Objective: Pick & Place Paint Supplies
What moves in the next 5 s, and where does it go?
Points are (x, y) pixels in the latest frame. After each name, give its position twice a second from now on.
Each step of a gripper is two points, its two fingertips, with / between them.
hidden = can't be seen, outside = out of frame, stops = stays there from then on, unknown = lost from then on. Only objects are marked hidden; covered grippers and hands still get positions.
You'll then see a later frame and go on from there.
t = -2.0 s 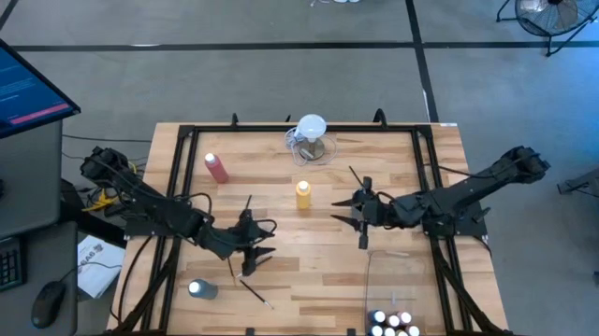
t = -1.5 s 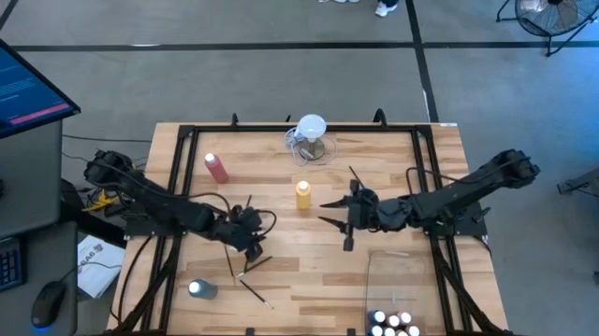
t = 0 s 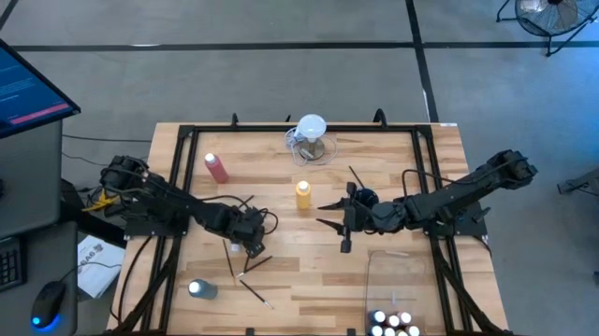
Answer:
thin paintbrush: hidden hidden hidden (250, 242) (268, 244) (277, 246) stops
slender dark paintbrush: (229, 262) (218, 270) (207, 278) (201, 282) stops
robot's left gripper: (253, 230)/(256, 235) (250, 227)/(252, 230) (252, 229)/(252, 229) (269, 238)/(269, 238) (281, 246)/(281, 246) (288, 244)/(288, 244) stops
robot's right gripper: (316, 219)/(318, 209) (316, 219)/(318, 209) (316, 227)/(316, 218) (306, 236)/(305, 227) (302, 249)/(300, 237) (300, 251)/(297, 238) (295, 256)/(292, 245) (292, 254)/(290, 242) (292, 253)/(290, 242) (291, 250)/(290, 245) (292, 243)/(292, 242)

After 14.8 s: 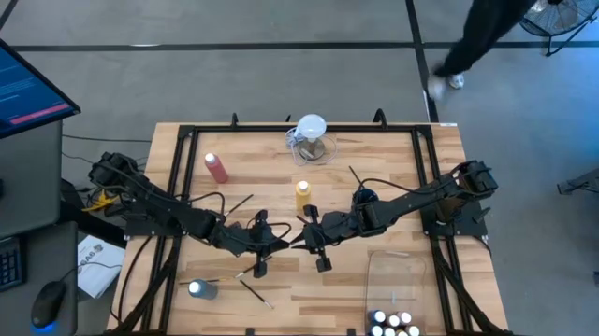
thin paintbrush: (275, 246) (275, 246) (275, 246) (276, 246) (276, 246) (298, 229) (324, 220) (351, 211) (367, 204) hidden hidden
robot's left gripper: (290, 244)/(290, 244) (289, 244)/(289, 244) (290, 244)/(290, 244) (290, 244)/(290, 244) (289, 245)/(289, 246) (273, 239)/(272, 249) (270, 238)/(269, 247) (265, 241)/(263, 251) stops
robot's right gripper: (292, 247)/(291, 244) (291, 247)/(290, 244) (291, 247)/(290, 244) (291, 245)/(291, 245) (291, 244)/(291, 244) (303, 229)/(303, 229) (358, 201)/(358, 201) (365, 203)/(365, 203) (365, 201)/(365, 201) (363, 199)/(363, 199) (365, 191)/(365, 191)

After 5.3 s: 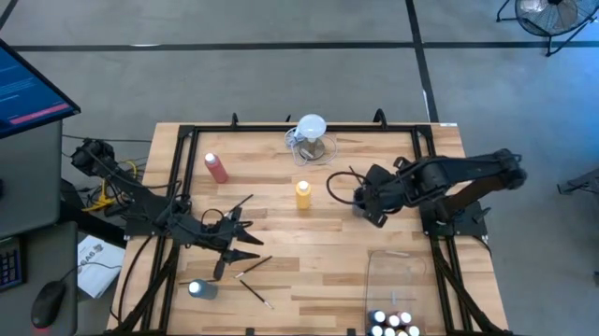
robot's left gripper: (263, 245)/(261, 254) (263, 245)/(261, 254) (263, 245)/(261, 254) (263, 245)/(261, 254) (263, 244)/(261, 254) (262, 254)/(258, 264) (255, 248)/(254, 257) (244, 263)/(242, 271) (249, 264)/(248, 273) (248, 259)/(248, 267) (248, 257)/(248, 266)
robot's right gripper: (374, 191)/(374, 191) (380, 194)/(380, 194) (375, 196)/(375, 196) (372, 199)/(377, 191) (366, 202)/(374, 187) (318, 212)/(320, 190) (295, 236)/(294, 219) (267, 258)/(261, 241) (273, 259)/(268, 242) (278, 252)/(274, 236) (278, 257)/(274, 240)

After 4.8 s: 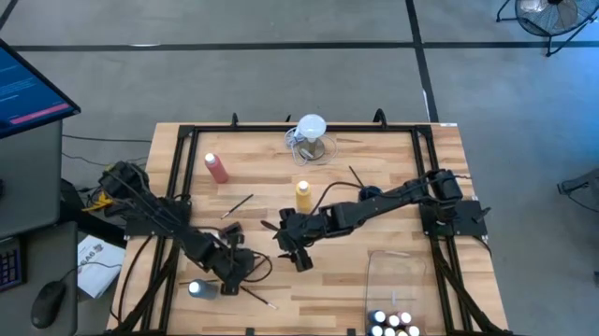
brown-handled paintbrush: (253, 270) (254, 273) (255, 273) (255, 274) (255, 274) (255, 274) (252, 274) (253, 270) (257, 263) (262, 255) (268, 249)
robot's left gripper: (247, 264)/(246, 272) (248, 258)/(248, 266) (251, 265)/(251, 273) (246, 256)/(246, 263) (249, 269)/(248, 277) (251, 274)/(250, 282) (249, 271)/(249, 280) (246, 268)/(246, 276) (249, 254)/(249, 262) (258, 243)/(259, 250) (264, 239)/(267, 246)
robot's right gripper: (279, 256)/(274, 239) (279, 256)/(274, 240) (279, 256)/(275, 239) (279, 256)/(275, 239) (280, 255)/(275, 238) (279, 255)/(275, 239) (279, 255)/(275, 239) (279, 255)/(275, 239) (279, 256)/(276, 239) (284, 255)/(283, 239) (290, 261)/(288, 245)

